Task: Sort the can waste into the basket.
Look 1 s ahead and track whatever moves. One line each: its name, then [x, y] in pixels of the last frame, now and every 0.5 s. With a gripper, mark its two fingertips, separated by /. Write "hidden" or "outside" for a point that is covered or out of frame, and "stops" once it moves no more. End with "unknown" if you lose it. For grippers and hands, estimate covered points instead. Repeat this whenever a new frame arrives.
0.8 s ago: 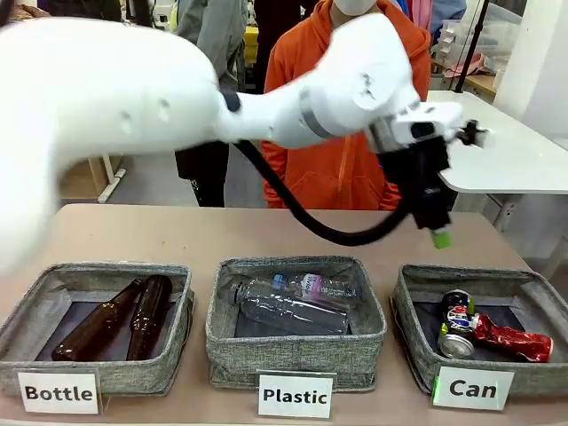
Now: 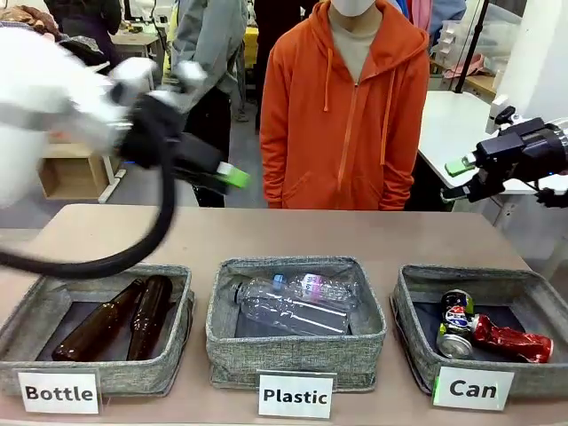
robot's left gripper: [254, 188]/[241, 192] [136, 196]/[134, 209] [166, 185]/[162, 196]

